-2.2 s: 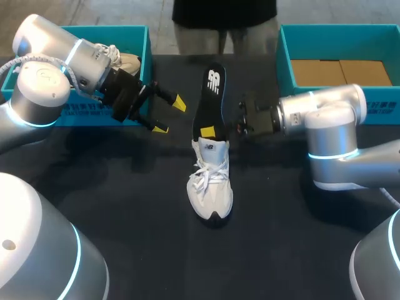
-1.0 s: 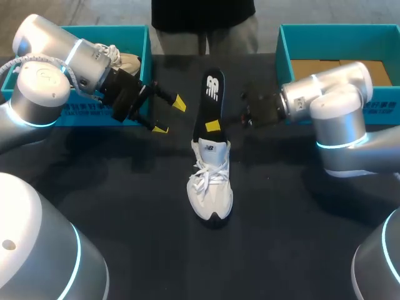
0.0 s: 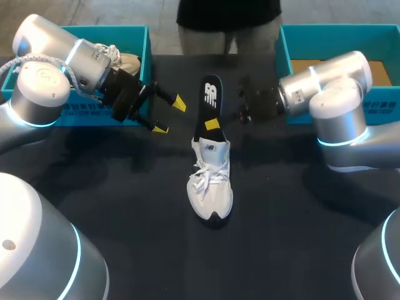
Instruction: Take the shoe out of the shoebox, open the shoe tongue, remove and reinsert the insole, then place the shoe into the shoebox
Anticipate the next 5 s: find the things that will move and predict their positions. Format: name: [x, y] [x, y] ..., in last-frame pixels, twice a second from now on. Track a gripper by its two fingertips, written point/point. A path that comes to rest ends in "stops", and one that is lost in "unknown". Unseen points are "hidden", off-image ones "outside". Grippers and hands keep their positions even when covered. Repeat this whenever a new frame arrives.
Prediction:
black insole with white logo: [210, 128] [209, 135] [209, 136] [208, 139] [209, 143] [209, 146] [207, 153] [208, 156] [209, 157] [208, 161] [207, 164]
robot's right gripper: [206, 126]/[207, 125] [205, 134]/[205, 134] [204, 129]/[205, 129] [203, 131]/[204, 130] [201, 138]/[202, 137] [206, 128]/[207, 127] [202, 134]/[202, 134] [200, 135]/[201, 134] [206, 129]/[207, 128] [203, 132]/[203, 132] [203, 142]/[203, 142]

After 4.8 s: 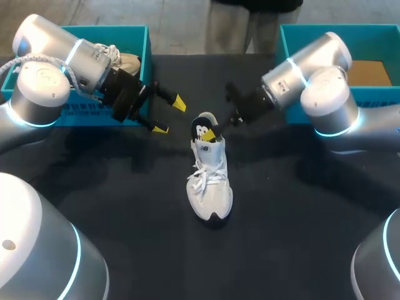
robot's left gripper: [184, 109]/[168, 129] [184, 109]/[168, 129] [184, 109]/[168, 129] [184, 109]/[168, 129] [184, 109]/[168, 129] [184, 109]/[168, 129] [184, 109]/[168, 129] [184, 109]/[168, 129] [184, 109]/[168, 129] [184, 109]/[168, 129] [178, 101]/[161, 120]
robot's right gripper: [203, 139]/[203, 139] [201, 136]/[202, 136] [209, 134]/[211, 133] [208, 133]/[208, 133] [203, 140]/[203, 139] [202, 137]/[204, 135] [203, 127]/[206, 124] [203, 113]/[206, 111] [207, 111]/[207, 111] [210, 110]/[210, 110] [212, 125]/[212, 125]

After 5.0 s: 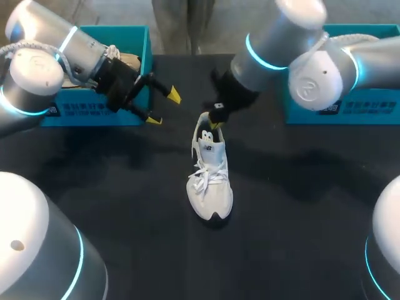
robot's left gripper: [178, 101]/[161, 120] [164, 77]/[146, 94] [154, 55]/[136, 73] stops
robot's right gripper: [212, 125]/[212, 125] [212, 135]/[212, 135] [210, 144]/[210, 144] [209, 152]/[209, 152] [209, 152]/[209, 152] [211, 142]/[211, 142] [207, 140]/[207, 140] [208, 140]/[208, 140] [206, 141]/[206, 141] [208, 136]/[208, 136] [213, 142]/[213, 142]

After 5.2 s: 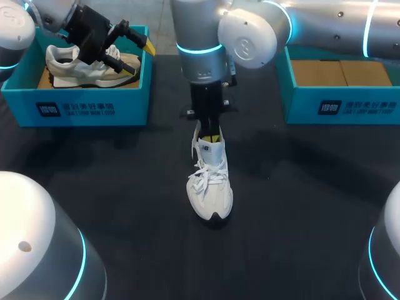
robot's right gripper: [212, 143]/[212, 143] [208, 147]/[211, 146] [197, 148]/[223, 145] [193, 148]/[225, 144] [194, 153]/[227, 151] [197, 163]/[227, 163] [208, 162]/[215, 162] [207, 154]/[216, 154] [206, 149]/[216, 148] [205, 137]/[217, 135] [202, 132]/[219, 121]

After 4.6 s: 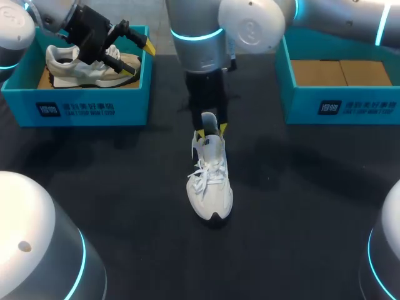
white sneaker: [210, 171] [210, 171] [210, 171] [210, 171] [210, 171] [210, 171] [210, 170] [210, 167] [211, 154] [218, 124] [224, 101]
robot's right gripper: [205, 136]/[218, 132] [200, 134]/[220, 118] [201, 142]/[213, 113] [207, 123]/[212, 100] [206, 120]/[209, 102] [206, 129]/[207, 110] [210, 132]/[210, 118] [210, 129]/[210, 125] [208, 116]/[209, 112] [209, 81]/[209, 76] [216, 51]/[217, 46]

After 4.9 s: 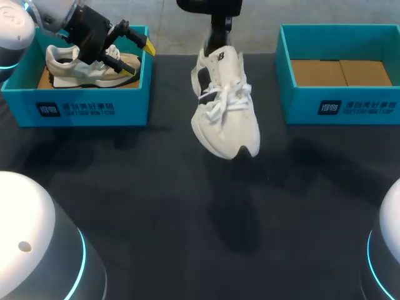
white sneaker: [224, 101] [225, 99] [229, 97] [261, 90] [310, 81] [359, 71] [382, 68] [386, 68] [399, 66] [399, 66] [390, 66]
robot's right gripper: [216, 53]/[216, 49] [216, 50]/[216, 46] [216, 50]/[216, 46] [238, 42]/[238, 37] [296, 35]/[296, 30] [343, 31]/[342, 27] [361, 36]/[360, 32] [361, 36]/[360, 32] [390, 37]/[389, 33] outside outside

